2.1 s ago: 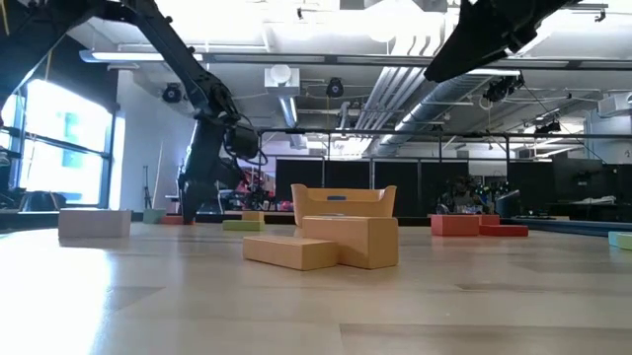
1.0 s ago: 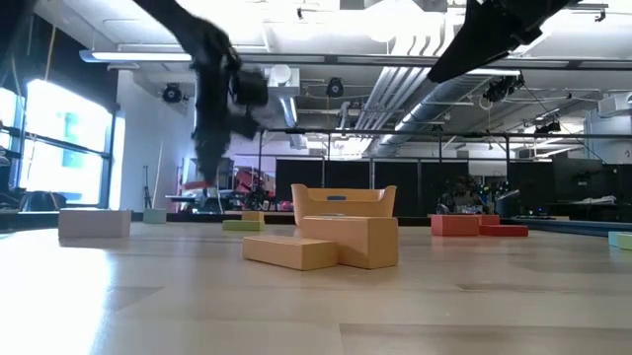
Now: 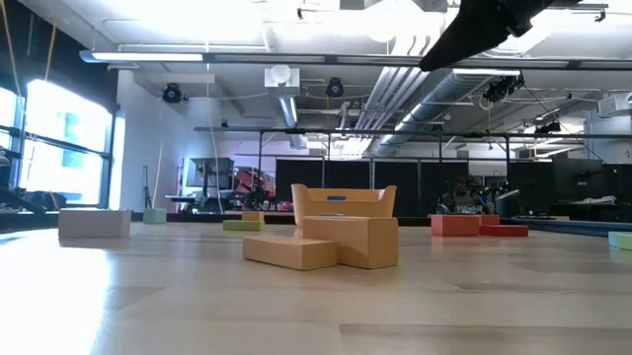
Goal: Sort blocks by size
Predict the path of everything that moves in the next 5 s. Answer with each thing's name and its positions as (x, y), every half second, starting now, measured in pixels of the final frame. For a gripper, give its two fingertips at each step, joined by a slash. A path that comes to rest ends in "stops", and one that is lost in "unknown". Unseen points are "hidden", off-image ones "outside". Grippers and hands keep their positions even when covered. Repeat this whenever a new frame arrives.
large red block: (455, 225) (455, 225) (455, 225) (455, 225) (455, 225) (455, 225) (455, 225) (455, 225) (445, 225) (357, 150) (371, 202)
robot's left gripper: outside outside (38, 115)/(52, 105) (252, 142)/(266, 137) (261, 162)/(270, 159) (269, 148)/(278, 141) (274, 140)/(282, 129) (275, 134)/(280, 124) (278, 122)/(283, 109) (277, 123)/(283, 110) (275, 125)/(282, 114)
robot's right gripper: (421, 68)/(426, 67) (409, 92)/(411, 85) (379, 104)/(380, 100) (303, 163)/(303, 161) (332, 196)/(336, 198) (378, 188)/(381, 191) (427, 197)/(422, 195) (460, 222)/(446, 215) (445, 237)/(441, 235) (352, 154)/(354, 153) (371, 200)/(370, 196)

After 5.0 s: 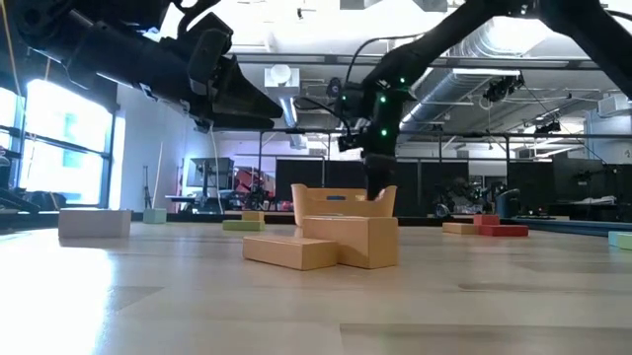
robot's left gripper: (275, 125)/(282, 114) (274, 125)/(282, 115) (273, 127)/(281, 117) (271, 131)/(279, 121) (266, 128)/(274, 118) (263, 128)/(267, 117) (246, 41)/(220, 12) (300, 169)/(317, 164) (311, 239)/(334, 241) (319, 241)/(346, 247) (323, 232)/(347, 238)
robot's right gripper: (371, 200)/(370, 196) (325, 184)/(337, 185) (332, 196)/(341, 195) (331, 177)/(333, 177) (343, 167)/(344, 166) (380, 122)/(380, 122) (402, 70)/(402, 71) (431, 106)/(430, 107) (438, 93)/(438, 94) (437, 97)/(437, 98) (433, 99)/(432, 99)

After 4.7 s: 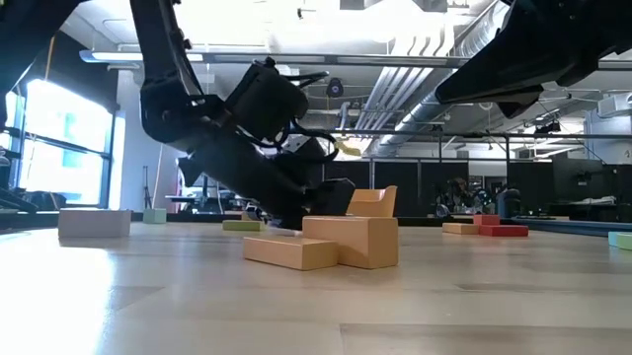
pale green block: hidden hidden (372, 178) (379, 162) (386, 143) (392, 128) (436, 100) (598, 8) hidden hidden hidden
robot's left gripper: (316, 236)/(344, 242) (328, 236)/(347, 242) (378, 218)/(381, 213) (403, 156)/(402, 143) (403, 150)/(404, 137) (409, 129)/(410, 114) (409, 127)/(410, 102) (408, 118)/(412, 95) (407, 116)/(413, 96) (406, 113)/(413, 90) (409, 94)/(416, 69)
robot's right gripper: (437, 96)/(437, 97) (428, 102)/(428, 102) (464, 54)/(463, 55) (450, 146)/(433, 132) (402, 139)/(387, 108) (381, 147)/(376, 120) (401, 126)/(397, 111) outside outside outside (520, 136)/(521, 122)

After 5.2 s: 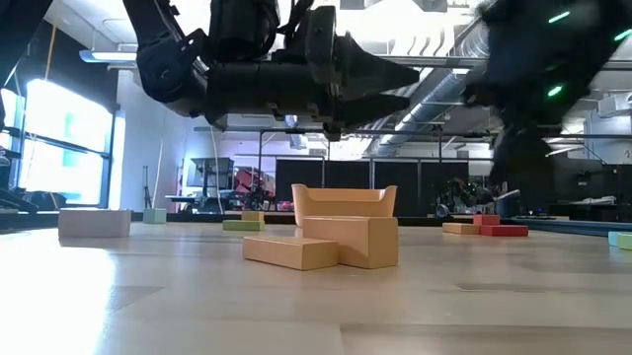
small red block: (487, 223) (489, 223) (490, 224) (492, 224) (455, 164) (428, 118) hidden hidden hidden hidden hidden
flat dark red block: (504, 231) (505, 231) (506, 231) (508, 231) (519, 232) (527, 233) stops
small orange block: (462, 229) (457, 226) (453, 223) (446, 223) (443, 227) stops
robot's left gripper: (409, 101)/(417, 77) (403, 118)/(415, 98) (404, 126)/(416, 105) (395, 92)/(407, 65) (320, 94)/(332, 93) (356, 62)/(381, 69) outside outside outside outside outside
robot's right gripper: (490, 181)/(495, 162) (460, 200)/(471, 191) (469, 216)/(485, 212) (478, 236)/(492, 232) (454, 203)/(460, 204) (410, 7)/(403, 29) outside outside outside outside outside

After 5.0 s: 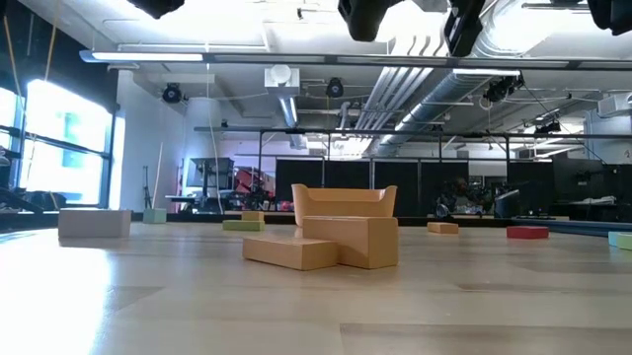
robot's left gripper: outside outside outside outside outside (413, 53)/(427, 71) (403, 86)/(414, 105) (355, 76)/(362, 91) (239, 158)/(248, 161) (119, 143)/(121, 149) (86, 160)/(71, 162)
robot's right gripper: outside outside outside outside/(420, 17) outside/(416, 2) outside outside (593, 65)/(583, 96) (462, 96)/(446, 110) (421, 137)/(417, 136) (433, 144)/(424, 140)

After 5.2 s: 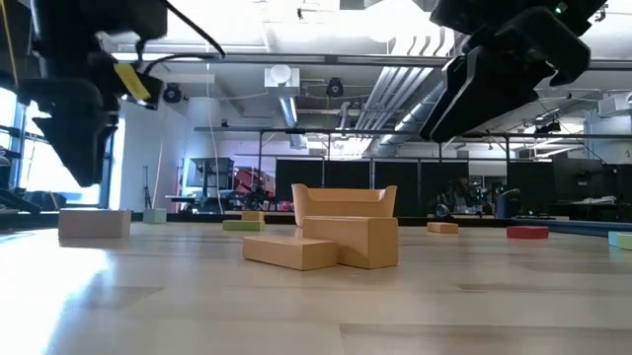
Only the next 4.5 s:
large tan block: (95, 224) (95, 224) (204, 169) (349, 144) (324, 188) hidden hidden hidden hidden hidden
flat orange block: (290, 252) (290, 252) (290, 252) (290, 252) (290, 252) (290, 252) (290, 252) (289, 252) (275, 250) (224, 238)
robot's left gripper: (97, 182)/(88, 184) (104, 225)/(89, 233) (233, 162)/(230, 161) (352, 158)/(354, 160) (320, 191)/(325, 196) (311, 174)/(317, 178) (323, 110)/(326, 102) (291, 124)/(283, 104) (249, 241)/(217, 234) (202, 230)/(169, 235)
robot's right gripper: (433, 140)/(422, 137) (465, 141)/(445, 138) (522, 105)/(510, 103) (509, 101)/(503, 100) (509, 99)/(504, 101) (505, 95)/(502, 98) (475, 111)/(472, 123) (431, 43)/(420, 70) (419, 47)/(406, 73) (408, 65)/(400, 88)

